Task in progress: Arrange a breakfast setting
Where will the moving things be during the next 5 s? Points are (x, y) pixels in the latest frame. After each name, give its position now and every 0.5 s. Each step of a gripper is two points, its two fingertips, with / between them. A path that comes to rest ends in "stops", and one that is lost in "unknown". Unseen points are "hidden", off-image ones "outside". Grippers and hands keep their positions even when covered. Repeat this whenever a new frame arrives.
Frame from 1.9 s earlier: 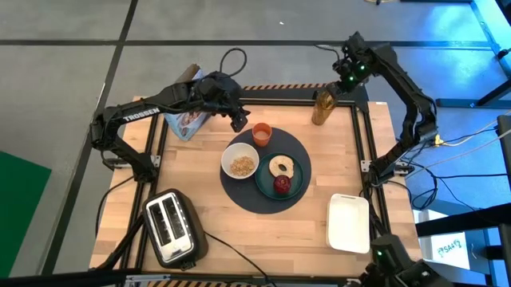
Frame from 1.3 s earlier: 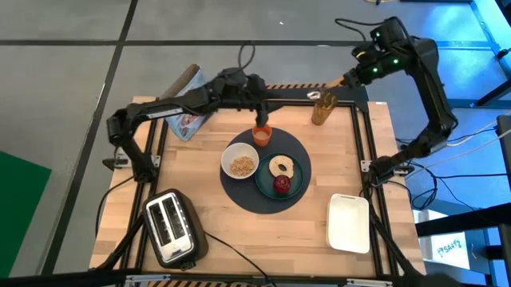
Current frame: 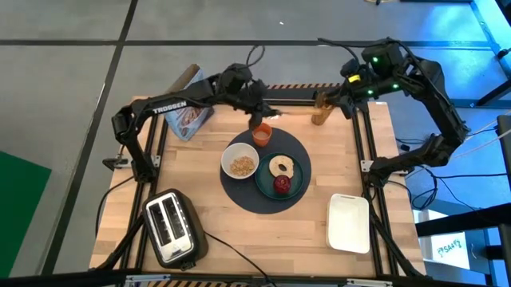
metal spoon with wooden handle: (296, 112) (287, 125) (290, 131) (295, 137) (301, 143) (306, 151) (306, 163) (303, 164) (303, 161) stops
robot's left gripper: (277, 112)/(277, 112) (269, 122)/(269, 122) (270, 128)/(270, 128) (269, 125)/(269, 128) (246, 98)/(249, 106) (253, 105)/(256, 112) (258, 105)/(260, 112) (257, 103)/(260, 109) (254, 97)/(257, 104) (258, 88)/(261, 94) (266, 101)/(266, 101)
robot's right gripper: (324, 102)/(326, 97) (293, 122)/(295, 115) (282, 134)/(284, 128) (285, 134)/(285, 133) (297, 138)/(298, 138) (307, 151)/(307, 151) (303, 158)/(303, 158) (300, 160)/(301, 160) (298, 160)/(305, 162) (304, 145)/(310, 144) (313, 135)/(313, 134)

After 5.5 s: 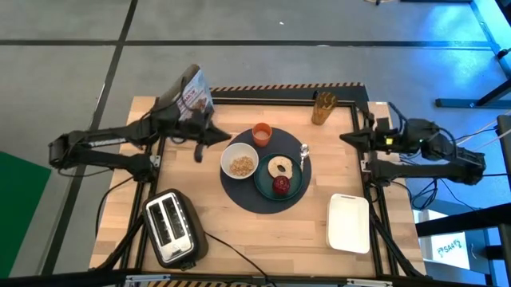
robot's left gripper: (233, 135)/(233, 135) (215, 142)/(215, 142) (207, 151)/(207, 151) (206, 152)/(206, 152) (205, 161)/(205, 161) (200, 163)/(200, 163) stops
robot's right gripper: (339, 138)/(339, 138) (336, 155)/(336, 155) (325, 165)/(325, 165) (322, 170)/(322, 170) stops

